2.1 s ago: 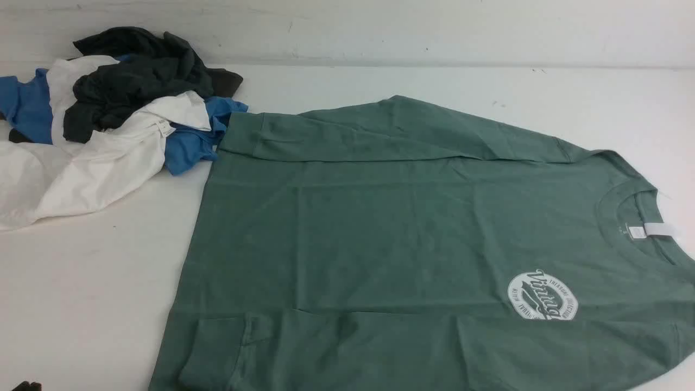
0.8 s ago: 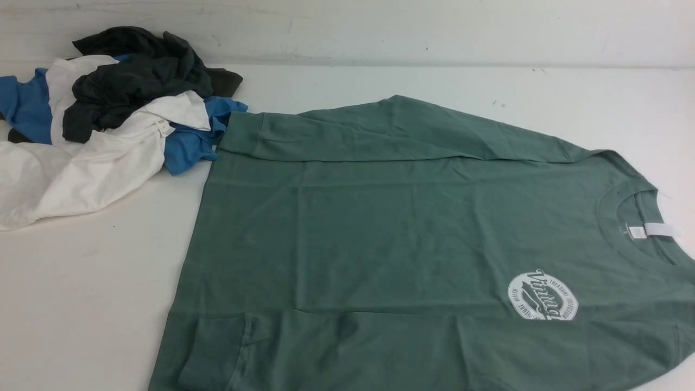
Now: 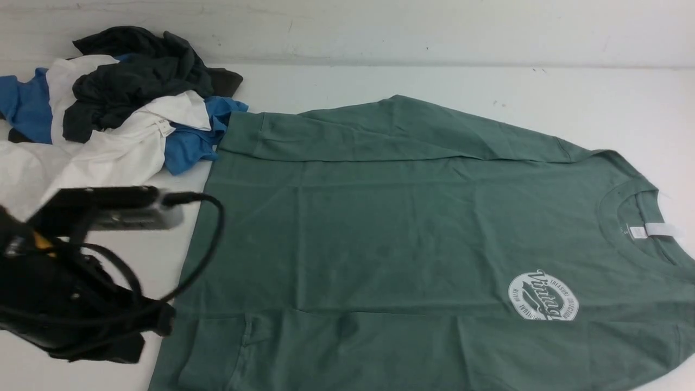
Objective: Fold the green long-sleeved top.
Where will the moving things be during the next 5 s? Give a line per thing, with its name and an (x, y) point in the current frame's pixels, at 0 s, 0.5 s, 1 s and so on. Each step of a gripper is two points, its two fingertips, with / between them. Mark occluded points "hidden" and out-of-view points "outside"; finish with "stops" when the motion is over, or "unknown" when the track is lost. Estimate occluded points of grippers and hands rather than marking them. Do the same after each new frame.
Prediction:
green long-sleeved top: (418, 261) (418, 261) (418, 261) (418, 261) (413, 257) (400, 249) stops
robot's left gripper: (125, 349)/(125, 349) (184, 335)/(185, 335) (194, 335)/(221, 340) (205, 342)/(214, 343) (206, 234)/(208, 235) (223, 108)/(224, 108) (218, 180)/(222, 181) (189, 144)/(215, 149) (221, 120)/(244, 117) (219, 141)/(239, 139) (224, 138)/(240, 137)
robot's right gripper: outside outside (610, 317)/(610, 317) (586, 333)/(586, 333) (580, 322)/(580, 322) (572, 319)/(572, 319) (574, 324)/(574, 324) (577, 333)/(577, 333) stops

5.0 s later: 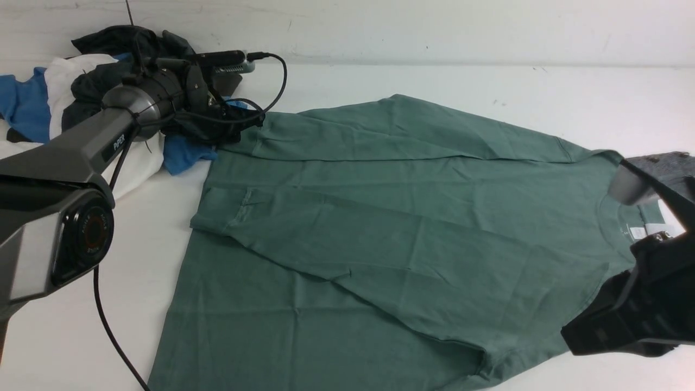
green long-sleeved top: (397, 248) (397, 248) (397, 248) (397, 251) (395, 256) (395, 260) (395, 260) (395, 260) (395, 260) (393, 264) (390, 272)
robot's left gripper: (224, 138)/(240, 137) (225, 130)/(225, 130) (236, 112)/(237, 112) (254, 109)/(255, 109) (197, 214)/(198, 214) (188, 252)/(192, 253) (163, 256)/(188, 259) (126, 389)/(145, 390) outside outside (130, 386)/(131, 387)
robot's right gripper: (574, 336)/(574, 336) (573, 335)/(573, 335) (571, 329)/(571, 329) (601, 338)/(601, 338) (600, 323)/(600, 323) (594, 319)/(594, 319) (592, 315)/(592, 315) (591, 314)/(591, 314) (588, 306)/(589, 306) (587, 303)/(587, 302) (605, 338)/(605, 338)

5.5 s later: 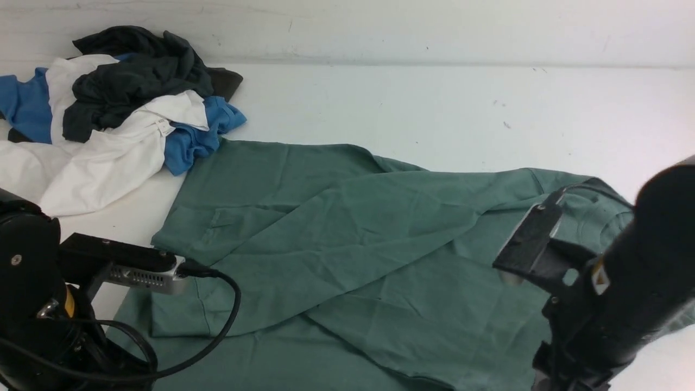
green long-sleeved top: (387, 279) (380, 287) (380, 288) (376, 282) (366, 248) (366, 238) stops
robot's left gripper: outside outside outside (57, 326)/(58, 326) (106, 137)/(107, 137) (150, 134)/(151, 134) (164, 153)/(166, 153) (153, 158)/(159, 158) (191, 177)/(192, 177) (189, 162)/(190, 162) (165, 149)/(166, 149)
robot's right gripper: (548, 388)/(560, 362) outside/(507, 379) outside (554, 375)/(555, 372) (532, 222)/(534, 220) (479, 193)/(480, 192) (454, 189)/(463, 181) (452, 160)/(473, 152) (393, 233)/(393, 233) (402, 150)/(403, 150) (478, 126)/(478, 126)

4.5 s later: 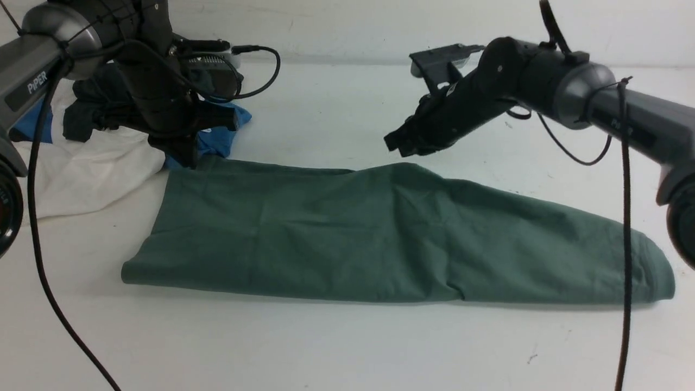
green long-sleeved top: (368, 237) (368, 237) (368, 237) (368, 236) (367, 236) (357, 223) (357, 220) (353, 206) (367, 218) (375, 225) (373, 226)
robot's left gripper: (189, 162)/(190, 162) (165, 149)/(166, 149) (152, 142)/(160, 142) (163, 179)/(197, 179) (182, 157)/(184, 157) (196, 97)/(197, 97) (191, 97)/(193, 97) (174, 85)/(176, 85) (184, 115)/(195, 116) (144, 71)/(160, 72) (215, 203)/(215, 203)
robot's right gripper: (402, 150)/(403, 150) (478, 126)/(478, 126) (498, 146)/(498, 146) (496, 146)/(496, 146) (496, 146)/(496, 146) (436, 111)/(446, 108) (399, 174)/(417, 167) (426, 136)/(426, 136) (420, 149)/(428, 147) (486, 115)/(515, 103) (633, 210)/(633, 210)

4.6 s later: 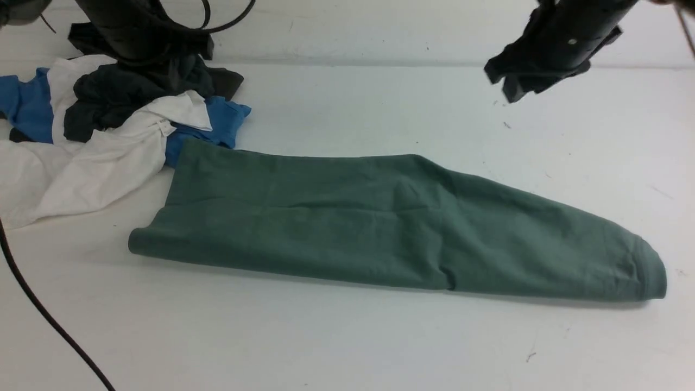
green long-sleeved top: (375, 225) (373, 226) (370, 227) (377, 231) (420, 233) (443, 230) (398, 239) (378, 249) stops
robot's left gripper: (170, 85)/(173, 86) (222, 225)/(222, 225) (210, 240)/(210, 240) (192, 160)/(192, 160) (149, 121)/(149, 121) (136, 113)/(136, 113) (137, 114)/(137, 114) (138, 115)/(138, 115) (141, 115)/(141, 115) (229, 164)/(230, 164) (339, 203)/(359, 214)
robot's right gripper: (514, 96)/(536, 89) (658, 239)/(659, 240) (641, 252)/(693, 258) (613, 279)/(651, 287) outside (620, 87)/(626, 88) (385, 138)/(391, 137) (306, 223)/(312, 222) (272, 236)/(315, 231) (482, 153)/(484, 152) (499, 184)/(499, 184)

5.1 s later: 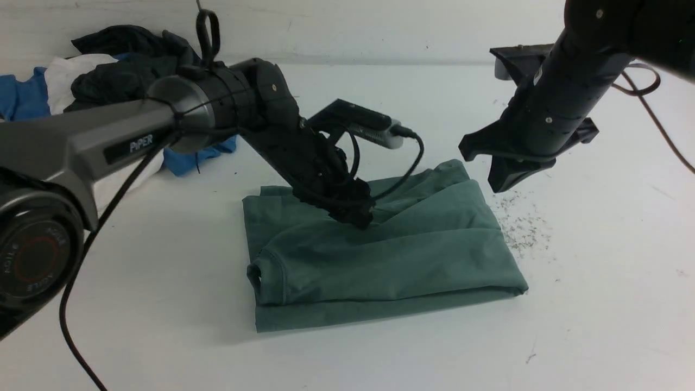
green long-sleeved top: (378, 250) (378, 250) (365, 246) (351, 243) (343, 241) (343, 241) (343, 241) (344, 242) (348, 247) (354, 254) (356, 256)
robot's left gripper: (346, 212)/(368, 225) (353, 225)/(368, 236) (343, 193)/(344, 193) (324, 189)/(327, 190) (290, 188)/(299, 190) (323, 230)/(323, 230) (313, 234)/(313, 234) (292, 255)/(292, 255) (271, 302)/(271, 302) (261, 294)/(261, 294) (214, 205)/(214, 205)
robot's right gripper: (498, 184)/(498, 184) (479, 186)/(480, 186) (474, 188)/(474, 188) (452, 212)/(452, 212) (435, 199)/(435, 199) (405, 193)/(405, 193) (416, 168)/(416, 168) (444, 195)/(444, 195) (435, 225)/(435, 225) (461, 250)/(461, 250) (519, 155)/(519, 155)

